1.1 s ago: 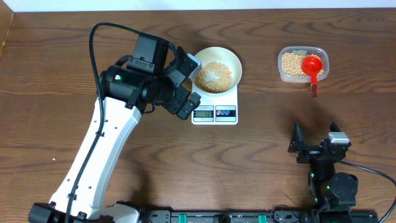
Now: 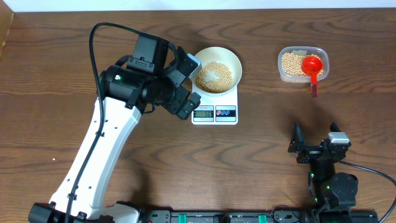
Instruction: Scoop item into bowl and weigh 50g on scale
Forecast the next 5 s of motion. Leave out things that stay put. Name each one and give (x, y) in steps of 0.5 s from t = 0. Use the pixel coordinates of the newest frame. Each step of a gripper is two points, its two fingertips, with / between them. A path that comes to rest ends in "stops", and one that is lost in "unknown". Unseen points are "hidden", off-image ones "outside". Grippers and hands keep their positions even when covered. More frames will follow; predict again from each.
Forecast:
robot's left gripper: (172, 84)/(197, 104) (163, 80)/(191, 103) (115, 69)/(154, 86) (92, 99)/(132, 103) (98, 123)/(134, 123) (95, 129)/(129, 126) stops

